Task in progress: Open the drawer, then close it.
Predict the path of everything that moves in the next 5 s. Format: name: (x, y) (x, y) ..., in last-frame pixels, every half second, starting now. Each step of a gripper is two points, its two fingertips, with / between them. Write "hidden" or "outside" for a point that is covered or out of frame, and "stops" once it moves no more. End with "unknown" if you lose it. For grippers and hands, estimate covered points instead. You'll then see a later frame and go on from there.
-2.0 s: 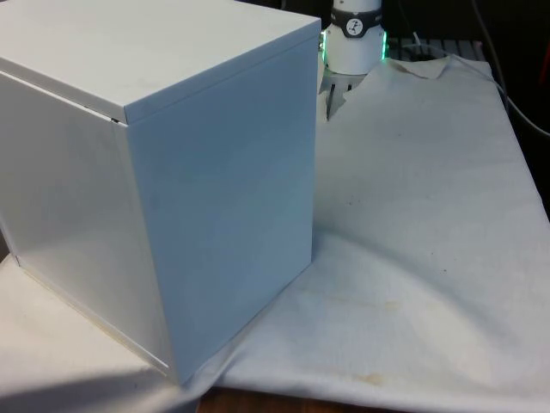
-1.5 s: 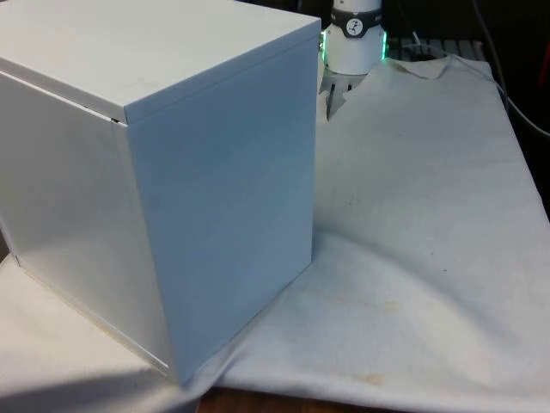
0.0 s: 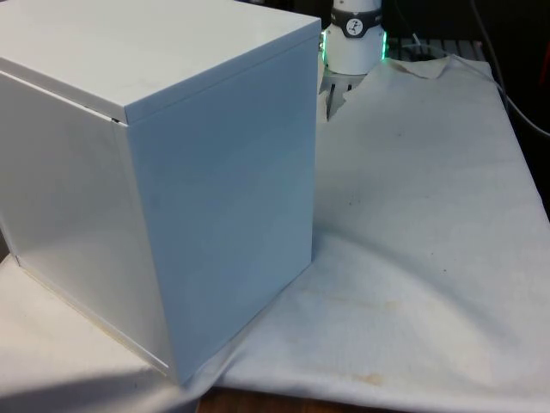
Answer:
white drawer: hidden hidden (191, 50) (206, 45) (229, 39) (249, 33) (260, 30) (260, 40) (258, 46) stops
robot gripper: outside outside outside outside outside outside outside (295, 17)/(316, 22) (303, 20)/(325, 26) (316, 26)/(338, 31) (329, 31)/(352, 36)

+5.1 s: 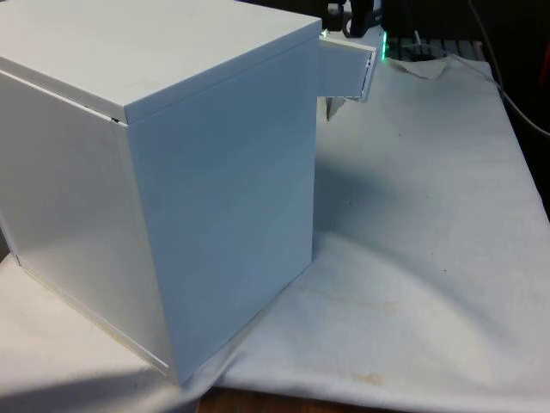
robot gripper: (333, 32)/(356, 37) (329, 39)/(349, 44) (326, 44)/(343, 49) (326, 45)/(341, 50) (327, 45)/(342, 50) (324, 46)/(340, 51) (314, 45)/(330, 51) (304, 45)/(320, 50) (295, 43)/(311, 48) (286, 41)/(302, 46) (281, 42)/(298, 47)

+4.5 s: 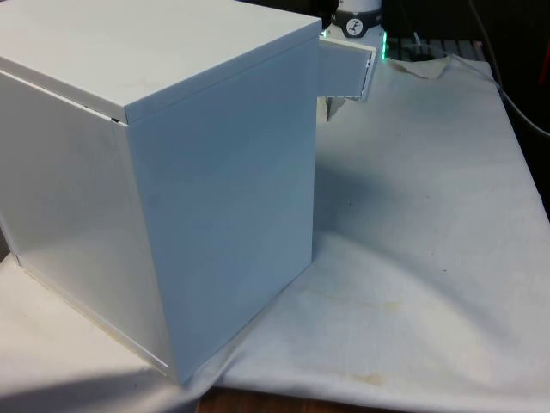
white drawer: (258, 46) (258, 46) (258, 46) (258, 46) (258, 46) (256, 46) (250, 45) (238, 44) (227, 42) (213, 44) (199, 48)
robot gripper: (286, 41)/(302, 46) (282, 42)/(298, 47) (277, 42)/(293, 47) (273, 43)/(289, 48) (270, 43)/(286, 48) (267, 41)/(284, 47) (263, 36)/(279, 41) (258, 29)/(274, 34) (254, 22)/(271, 28) outside outside

